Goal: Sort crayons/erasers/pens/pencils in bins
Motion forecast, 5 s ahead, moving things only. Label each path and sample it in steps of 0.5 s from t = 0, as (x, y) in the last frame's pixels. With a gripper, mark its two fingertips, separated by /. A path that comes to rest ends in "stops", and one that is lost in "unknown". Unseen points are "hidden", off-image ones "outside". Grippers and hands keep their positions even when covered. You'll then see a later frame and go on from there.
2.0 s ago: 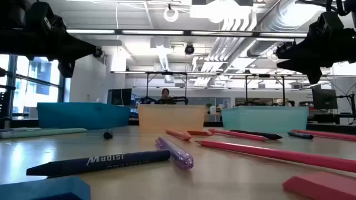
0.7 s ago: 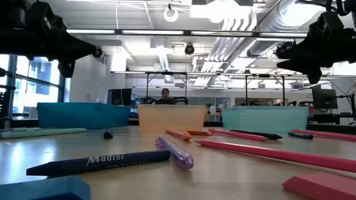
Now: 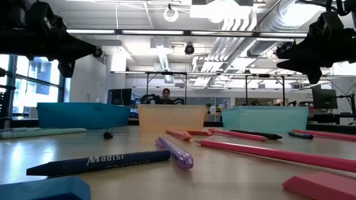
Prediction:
robot's right gripper: (277, 60)/(277, 67) (277, 60)/(277, 67) (277, 60)/(276, 66) (275, 56)/(275, 62) (279, 25)/(279, 34) (276, 10)/(277, 21) (274, 45)/(281, 54) (286, 80)/(297, 86) (291, 108)/(303, 110) (293, 128)/(305, 129) (298, 142)/(311, 141)

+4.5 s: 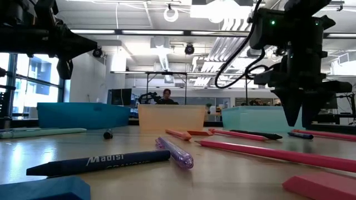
dark blue crayon: (300, 135) (300, 135) (300, 136) (299, 136) (283, 112) (265, 87) (260, 84) (255, 80) (252, 89) (250, 106) hidden
robot's right gripper: (293, 128)/(305, 129) (298, 142)/(311, 141) (302, 142)/(307, 142) (305, 142)/(306, 142) (295, 125)/(295, 125) (258, 79)/(258, 79) (246, 63)/(246, 63) (246, 77)/(246, 77) (251, 88)/(251, 88) (253, 110)/(253, 110) (256, 123)/(257, 123)

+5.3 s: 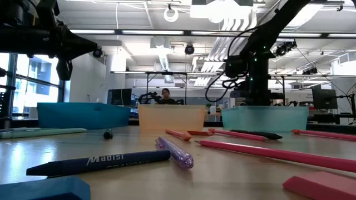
robot's left gripper: (98, 48)/(98, 47) (99, 50)/(98, 45) (96, 28)/(95, 19) outside (106, 25)/(109, 17) (90, 47)/(94, 39) (68, 71)/(75, 66) (44, 102)/(52, 101) (34, 110)/(43, 110) (32, 124)/(40, 126) (34, 138)/(42, 140)
robot's right gripper: (256, 123)/(258, 123) (254, 119)/(258, 119) (250, 83)/(254, 84) (252, 74)/(256, 76) stops

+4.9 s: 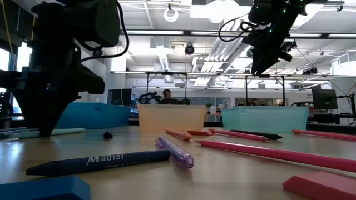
mint green pen: (48, 133) (65, 118) (82, 104) (101, 87) (121, 68) (106, 87) (100, 106) hidden hidden hidden hidden
robot's left gripper: (34, 136)/(43, 137) (38, 140)/(40, 140) (58, 119)/(59, 119) (116, 75)/(116, 75) (119, 72)/(119, 72) (102, 90)/(103, 90) (96, 109)/(97, 109) (94, 117)/(94, 117) (92, 117)/(96, 118) (97, 111)/(103, 111) (113, 86)/(117, 84)
robot's right gripper: (252, 75)/(256, 76) (252, 75)/(257, 76) (253, 72)/(257, 74) (256, 69)/(259, 71) (256, 69)/(260, 71) (254, 68)/(259, 70) (252, 67)/(256, 69) (239, 56)/(243, 59) (248, 55)/(253, 59) (252, 56)/(257, 60) (274, 68)/(280, 70)

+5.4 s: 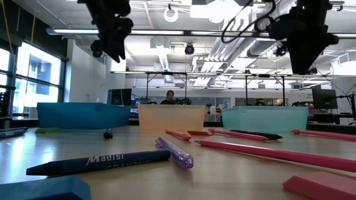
pink pencil with eraser cap: (330, 135) (330, 135) (330, 135) (330, 135) (330, 135) (329, 135) (327, 135) (320, 134) (306, 133) (284, 115) (260, 94)
robot's left gripper: (119, 62)/(124, 59) (119, 54)/(123, 51) stops
robot's right gripper: (298, 76)/(303, 77) (323, 112)/(330, 112) (313, 113)/(323, 114) (323, 135)/(335, 137) (326, 141)/(335, 141) (331, 142)/(331, 142) (325, 138)/(325, 138) (321, 138)/(321, 138) (299, 134)/(299, 134) (272, 125)/(272, 125) (248, 98)/(248, 98)

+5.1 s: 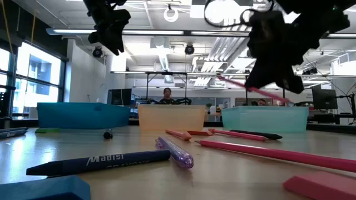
pink pencil with eraser cap: (255, 90) (287, 57) (337, 31) hidden hidden hidden hidden hidden hidden hidden hidden
robot's left gripper: (118, 55)/(122, 52) (118, 55)/(122, 52) (118, 55)/(123, 52) (118, 55)/(123, 52) (122, 54)/(126, 51) (125, 52)/(129, 49) (125, 52)/(129, 49) (125, 52)/(129, 49) (124, 52)/(129, 49) (111, 57)/(120, 53) (99, 71)/(108, 67)
robot's right gripper: (247, 89)/(247, 89) (270, 56)/(270, 56) (334, 31)/(334, 31) outside outside outside outside outside outside outside (324, 43)/(331, 47)

